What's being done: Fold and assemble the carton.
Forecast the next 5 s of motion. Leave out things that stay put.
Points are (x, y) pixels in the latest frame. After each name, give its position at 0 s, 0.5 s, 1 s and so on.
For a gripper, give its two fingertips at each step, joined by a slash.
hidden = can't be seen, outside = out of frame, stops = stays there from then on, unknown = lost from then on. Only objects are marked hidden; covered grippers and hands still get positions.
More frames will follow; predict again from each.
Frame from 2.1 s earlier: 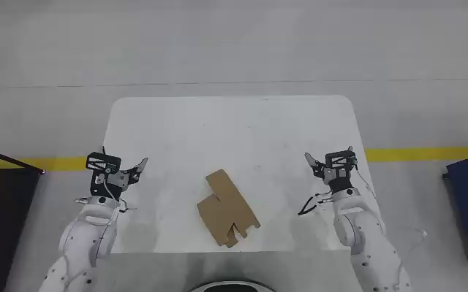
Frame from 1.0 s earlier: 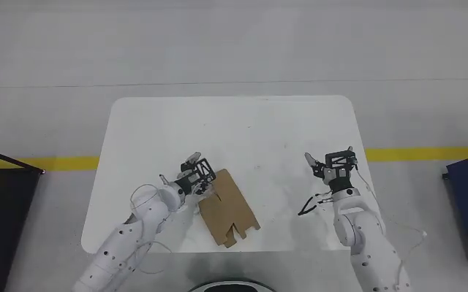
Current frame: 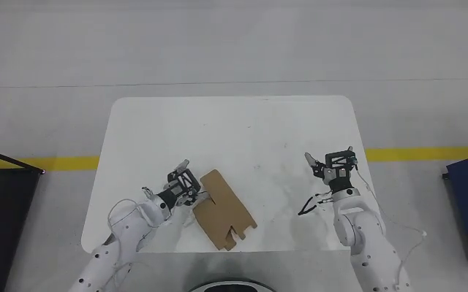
brown cardboard carton: (224, 211) (224, 210) (224, 210) (227, 214) (233, 221) (236, 225) (236, 225) (236, 224) (236, 223) (223, 207) (210, 179)
left gripper: (188, 160)/(208, 194) (188, 162)/(207, 195) (188, 164)/(206, 196) (182, 171)/(203, 203) (171, 182)/(200, 214) (170, 192)/(200, 224) (189, 213)/(207, 238) (210, 235)/(214, 250) (218, 236)/(219, 244) (208, 224)/(208, 228) (193, 197)/(195, 200)
right gripper: (306, 153)/(351, 147) (306, 153)/(351, 147) (306, 153)/(351, 147) (306, 153)/(351, 147) (306, 153)/(351, 147) (306, 153)/(351, 147) (306, 153)/(351, 147) (306, 153)/(351, 147) (306, 153)/(351, 147) (306, 153)/(351, 147) (295, 151)/(339, 140)

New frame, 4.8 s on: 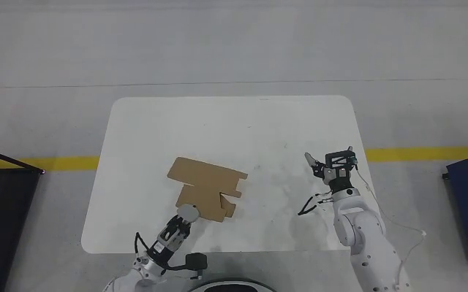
brown cardboard carton: (207, 188) (215, 164) (215, 159) (215, 153) (203, 133) (196, 123) (211, 138) (225, 153) (229, 160) (236, 153) (248, 134)
left gripper: (192, 207)/(192, 212) (195, 180)/(199, 182) (193, 175)/(197, 178) (190, 169)/(195, 173) (177, 153)/(181, 156) (170, 145)/(174, 147) (186, 152)/(190, 156) (199, 161)/(204, 165) (201, 166)/(205, 170) (192, 161)/(197, 173) (172, 149)/(177, 175)
right gripper: (306, 153)/(351, 147) (279, 147)/(322, 129) (270, 158)/(304, 130) (261, 169)/(287, 130) (259, 172)/(283, 130) (259, 172)/(283, 130) (258, 175)/(279, 131) (251, 177)/(268, 130) (240, 174)/(250, 147) (239, 162)/(243, 157) (249, 141)/(253, 138)

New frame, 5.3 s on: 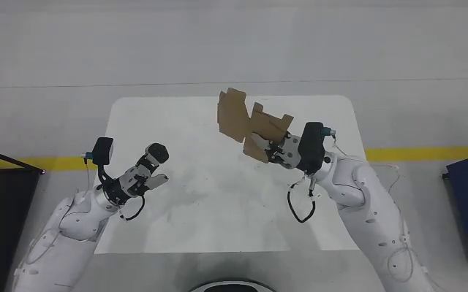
brown cardboard carton: (252, 126) (250, 127) (256, 127) (261, 127) (272, 120) (279, 117) (249, 129) (248, 136) (255, 134) (252, 148) (247, 153)
left gripper: (162, 147)/(167, 177) (162, 147)/(167, 177) (162, 147)/(167, 177) (162, 147)/(167, 177) (162, 147)/(167, 177) (162, 147)/(167, 177) (162, 147)/(167, 177) (162, 147)/(167, 177) (170, 151)/(177, 187) (188, 157)/(193, 195) (201, 161)/(205, 202)
right gripper: (252, 134)/(256, 131) (258, 128)/(255, 132) (260, 128)/(258, 132) (261, 127)/(260, 131) (271, 123)/(270, 127) (276, 123)/(276, 127) (255, 129)/(254, 134) (255, 136)/(254, 139) (256, 142)/(260, 139) (253, 157)/(257, 154) (249, 161)/(252, 157)

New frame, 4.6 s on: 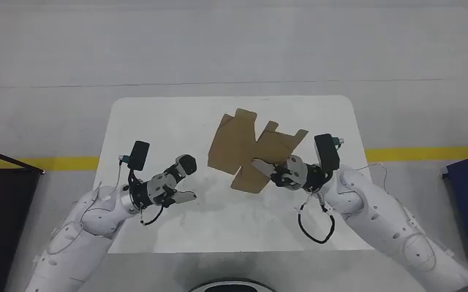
brown cardboard carton: (251, 151) (246, 153) (237, 156) (230, 159) (227, 161) (227, 159) (219, 157) (214, 155) (211, 155) (208, 155) (205, 154)
left gripper: (191, 158)/(196, 196) (203, 161)/(207, 203) (207, 171)/(212, 186) (208, 173)/(212, 178) (206, 172)/(210, 176) (201, 165)/(205, 171) (192, 152)/(205, 168) (186, 147)/(201, 166) (183, 146)/(197, 165) (182, 146)/(196, 166) (181, 147)/(194, 166)
right gripper: (252, 161)/(256, 157) (248, 161)/(252, 157) (238, 163)/(242, 159) (232, 165)/(236, 162) (231, 170)/(234, 166) (230, 179)/(234, 172) (218, 181)/(228, 167) (222, 177)/(233, 162) (227, 175)/(237, 160) (226, 170)/(235, 156) (223, 157)/(233, 149)

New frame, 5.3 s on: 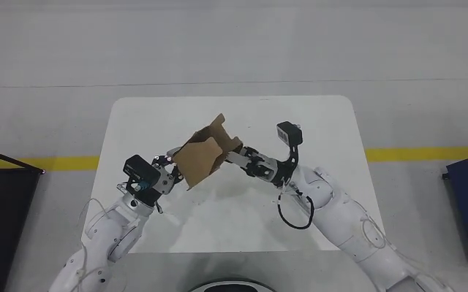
brown cardboard carton: (205, 153) (210, 155) (213, 158) (215, 157) (222, 151) (221, 141) (220, 141) (217, 143) (211, 147) (206, 147) (193, 143)
left gripper: (180, 147)/(193, 165) (187, 151)/(197, 167) (188, 151)/(198, 167) (160, 141)/(188, 172) (119, 142)/(161, 170) (155, 156)/(183, 179) (165, 164)/(171, 153) (181, 169)/(185, 162) (191, 165)/(193, 158) (193, 159)/(195, 154) (183, 146)/(185, 142)
right gripper: (226, 155)/(235, 145) (233, 149)/(240, 137) (231, 150)/(239, 142) (237, 146)/(245, 139) (249, 137)/(257, 131) (247, 130)/(254, 125) (245, 131)/(252, 126) (241, 132)/(248, 127) (235, 135)/(243, 130) (230, 139)/(237, 131) (245, 141)/(247, 126)

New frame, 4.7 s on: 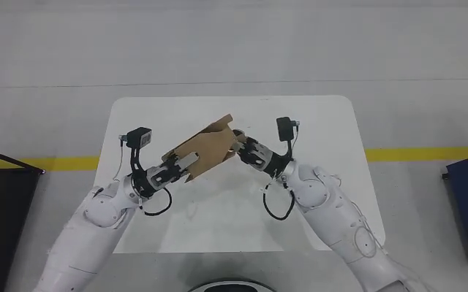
brown cardboard carton: (203, 148) (186, 140) (170, 136) (183, 156) (186, 165) (184, 163) (181, 161) (177, 162) (172, 162) (167, 163) (167, 166)
left gripper: (195, 158)/(197, 154) (175, 139)/(176, 134) (154, 123)/(151, 118) (175, 142)/(173, 138) (182, 154)/(182, 150) (179, 151)/(178, 147) (175, 148)/(175, 144) (173, 147)/(171, 143) (170, 147)/(168, 142) stops
right gripper: (229, 142)/(235, 131) (255, 141)/(254, 123) (246, 132)/(260, 116) (225, 138)/(241, 120) (212, 152)/(227, 126) (211, 148)/(229, 124) (211, 144)/(230, 122) (205, 149)/(226, 124) (198, 154)/(222, 127) (192, 158)/(219, 129) (205, 149)/(229, 126)

